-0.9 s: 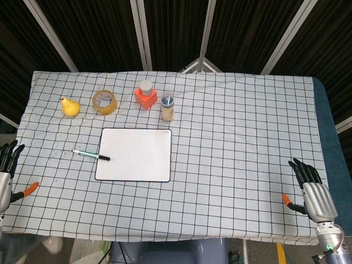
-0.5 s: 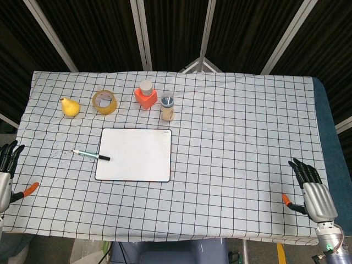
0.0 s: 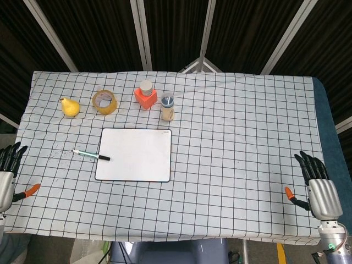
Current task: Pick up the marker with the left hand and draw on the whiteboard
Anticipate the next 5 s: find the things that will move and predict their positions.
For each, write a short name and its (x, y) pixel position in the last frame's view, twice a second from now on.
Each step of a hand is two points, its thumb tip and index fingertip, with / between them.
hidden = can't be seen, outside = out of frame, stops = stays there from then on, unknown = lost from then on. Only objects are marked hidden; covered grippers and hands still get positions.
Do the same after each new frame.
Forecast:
green and white marker with black cap: (91, 155) (91, 155) (91, 155) (91, 155) (91, 155) (91, 155) (106, 148) (124, 152) (137, 154) (141, 155) (144, 156)
left robot hand: (40, 185)/(27, 146) (44, 179)/(35, 141) (71, 162)/(73, 145) (83, 159)/(85, 148) (93, 158)/(95, 151) (93, 157)/(94, 152) (108, 152)/(108, 146) (126, 155)/(127, 149) (139, 158)/(140, 152) (143, 159)/(144, 153) (145, 159)/(146, 154)

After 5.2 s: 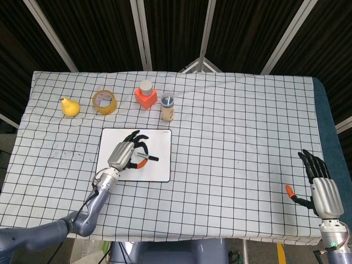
green and white marker with black cap: (145, 156) (133, 149) (124, 141) (136, 145) (144, 149) (147, 151) (150, 152) (149, 154) (141, 161) (126, 164) (107, 156)
left robot hand: (146, 160)/(147, 154) (135, 152)/(135, 146) (126, 144)/(127, 138) (138, 149)/(138, 143) (145, 152)/(145, 147) (149, 154)/(149, 148) (152, 156)/(152, 150) (151, 157)/(151, 151) (143, 164)/(143, 159) (128, 168)/(128, 162) (108, 159)/(109, 153)

